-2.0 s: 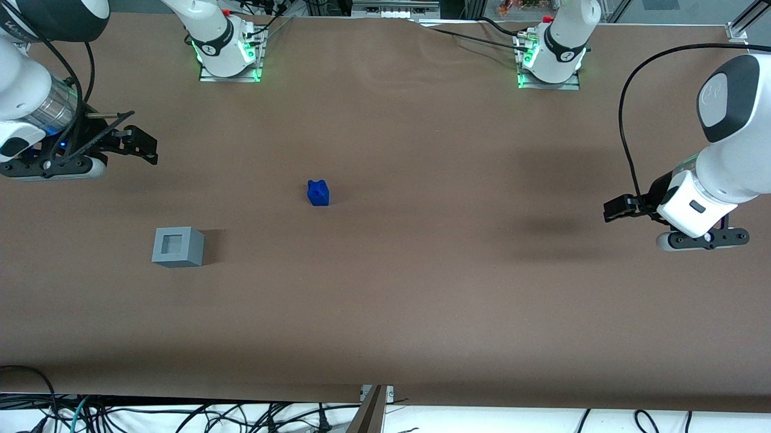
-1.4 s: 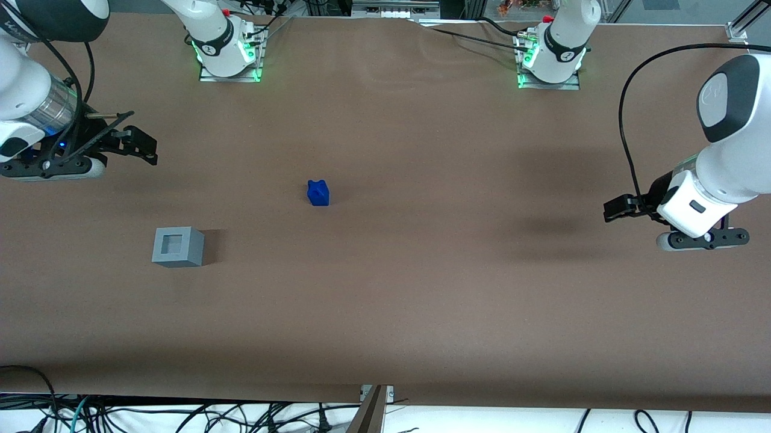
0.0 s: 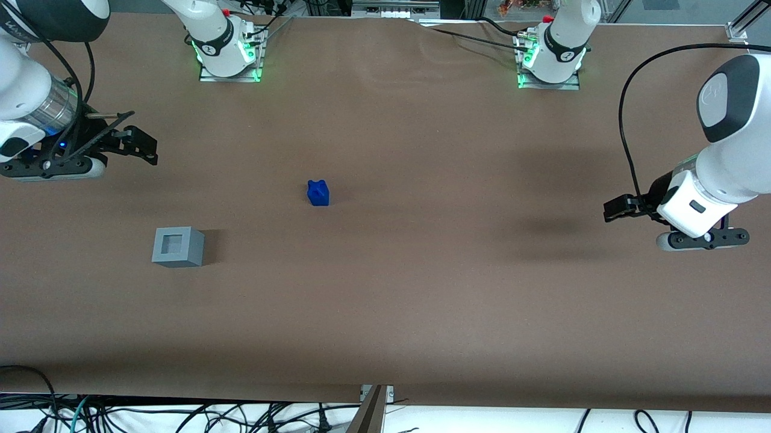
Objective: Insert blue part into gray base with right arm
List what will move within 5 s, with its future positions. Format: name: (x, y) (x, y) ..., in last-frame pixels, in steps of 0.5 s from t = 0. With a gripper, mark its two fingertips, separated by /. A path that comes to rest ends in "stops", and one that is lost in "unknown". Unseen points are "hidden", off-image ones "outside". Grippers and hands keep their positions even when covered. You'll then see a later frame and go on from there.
blue part: (318, 192) (318, 192) (318, 192) (318, 192) (318, 192) (318, 192) (318, 192) (318, 192) (274, 202) (230, 212) (196, 219)
gripper: (108, 164)/(154, 161) (108, 164)/(154, 161) (121, 166)/(167, 161) (187, 177)/(229, 172) (261, 184)/(298, 185) (291, 182)/(324, 184) (299, 188)/(331, 192) (304, 190)/(332, 192) (304, 196)/(322, 195) (256, 202)/(276, 202) (164, 218)/(186, 215)

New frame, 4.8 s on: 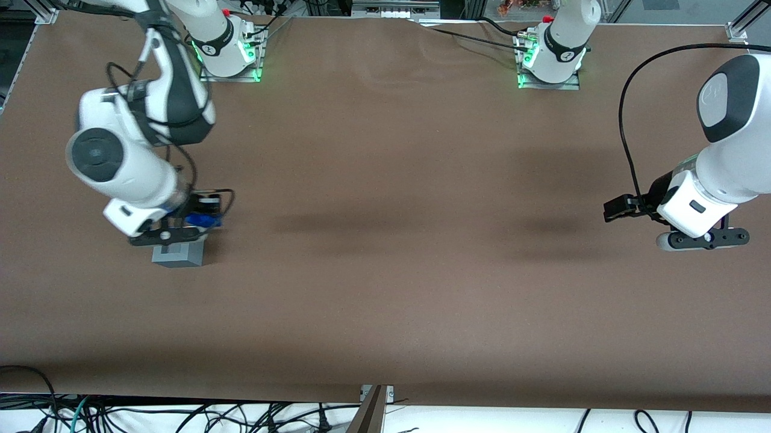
blue part: (202, 218) (186, 222) (170, 225) (165, 231) (162, 237) stops
gripper: (192, 216)/(214, 214) (153, 220)/(174, 216) (154, 226)/(176, 222) (151, 234)/(171, 231) (145, 244)/(166, 241) (149, 244)/(169, 242) stops

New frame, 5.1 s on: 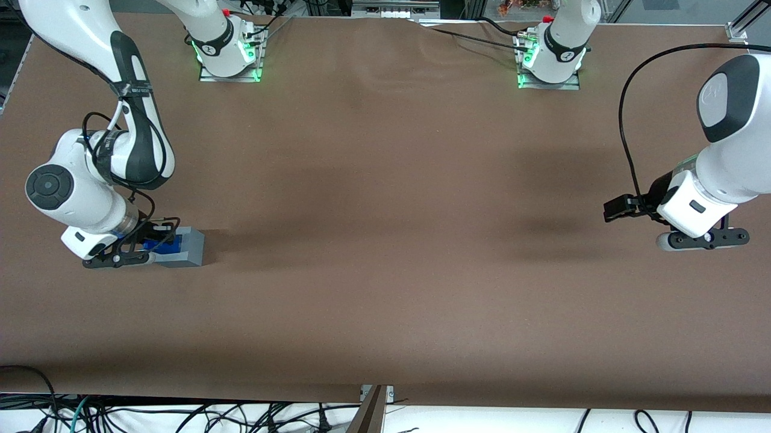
gripper: (151, 243)/(171, 242) (149, 243)/(169, 241) (150, 242)/(170, 241) (151, 242)/(171, 240) (152, 242)/(171, 240) (152, 242)/(171, 240) (153, 242)/(173, 240) (155, 242)/(174, 240) (149, 242)/(178, 239) (133, 232)/(171, 228) (100, 185)/(142, 179)

